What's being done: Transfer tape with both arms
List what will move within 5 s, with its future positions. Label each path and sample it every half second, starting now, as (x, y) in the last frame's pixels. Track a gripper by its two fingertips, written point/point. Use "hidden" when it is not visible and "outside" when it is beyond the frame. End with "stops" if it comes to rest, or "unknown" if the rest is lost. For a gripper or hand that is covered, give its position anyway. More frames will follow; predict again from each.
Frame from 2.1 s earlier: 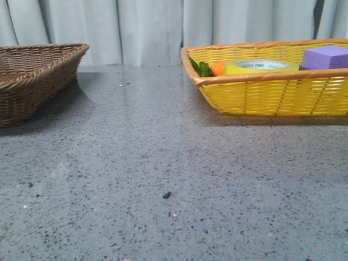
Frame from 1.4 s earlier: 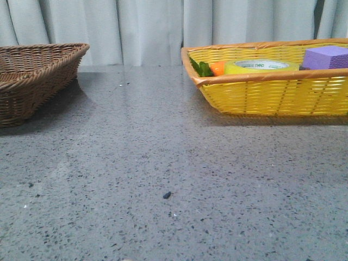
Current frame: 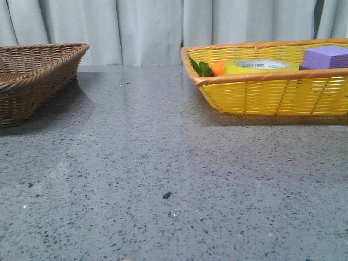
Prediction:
yellow tape roll: (262, 79) (262, 79) (262, 79) (262, 79) (262, 79) (262, 79) (262, 79) (265, 80) (267, 80) (251, 27) (135, 18)
right gripper: outside outside outside outside outside outside (234, 36)/(273, 39) (231, 61)/(257, 62) (229, 86)/(242, 85) (210, 29)/(222, 29) (88, 22)/(101, 21)

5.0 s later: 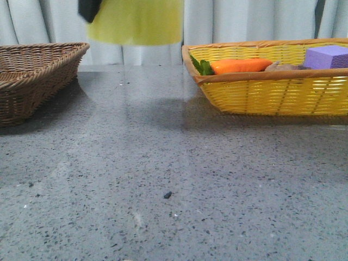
yellow tape roll: (135, 18) (126, 86) (123, 95) (121, 103) (120, 106) (120, 106) (120, 106) (120, 106) (120, 106) (120, 106) hidden
left gripper: outside outside outside outside outside outside outside (98, 60)/(133, 64) (121, 89)/(149, 95) (134, 108)/(153, 115) outside
right gripper: (88, 22)/(101, 21) (83, 99)/(96, 97) outside outside outside outside outside outside outside outside outside

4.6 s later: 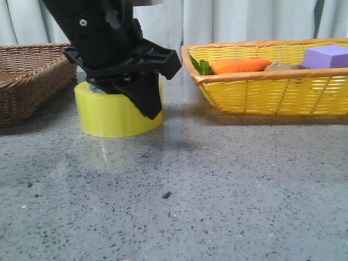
yellow tape roll: (120, 106) hidden hidden hidden hidden hidden (2, 80) stops
left gripper: (137, 111)/(153, 119) outside outside outside outside outside (7, 61)/(19, 63) (0, 26)/(9, 29) outside outside outside

